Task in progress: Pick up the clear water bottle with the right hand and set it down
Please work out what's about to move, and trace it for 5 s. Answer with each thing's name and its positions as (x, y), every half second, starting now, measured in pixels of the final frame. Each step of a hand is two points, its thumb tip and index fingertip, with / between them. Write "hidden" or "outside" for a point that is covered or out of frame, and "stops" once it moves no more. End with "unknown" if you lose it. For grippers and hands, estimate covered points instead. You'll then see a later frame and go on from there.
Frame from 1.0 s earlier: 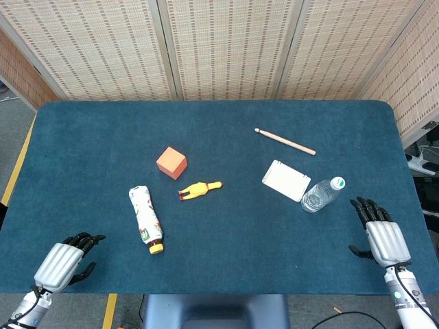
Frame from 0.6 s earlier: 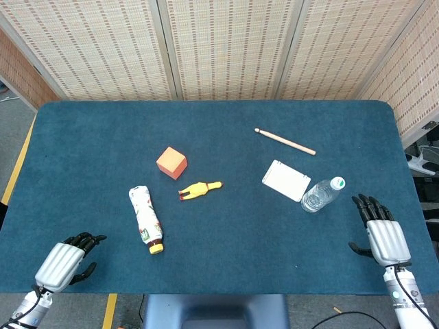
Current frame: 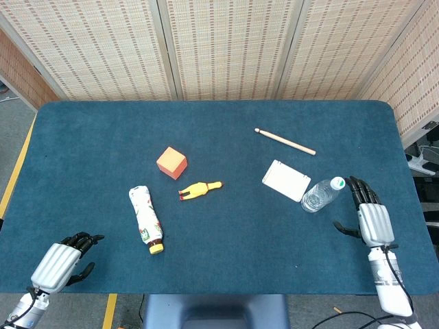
clear water bottle: (321, 195) (318, 193) (313, 197) (320, 191) (314, 192) (301, 199) (308, 194) (314, 193) (307, 198) (303, 197) (289, 197)
right robot hand: (334, 222)/(346, 179) (310, 210)/(325, 165) (305, 200)/(313, 182) (312, 198)/(313, 176) (313, 201)/(311, 176) (295, 205)/(292, 187) (306, 200)/(302, 181) (314, 202)/(310, 177) (298, 207)/(296, 187) (296, 204)/(294, 185) (283, 211)/(278, 186)

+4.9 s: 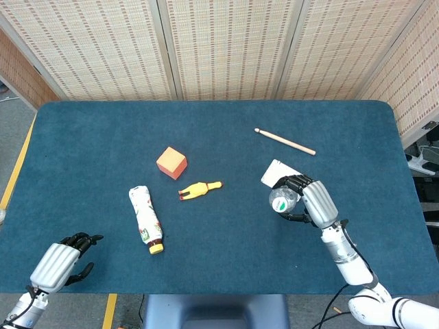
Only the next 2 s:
clear water bottle: (284, 199) (307, 191) (304, 195) (310, 201) (315, 202)
right robot hand: (279, 213)/(273, 188) (298, 202)/(296, 180) (295, 204)/(294, 183) (303, 207)/(304, 187) (308, 212)/(311, 179)

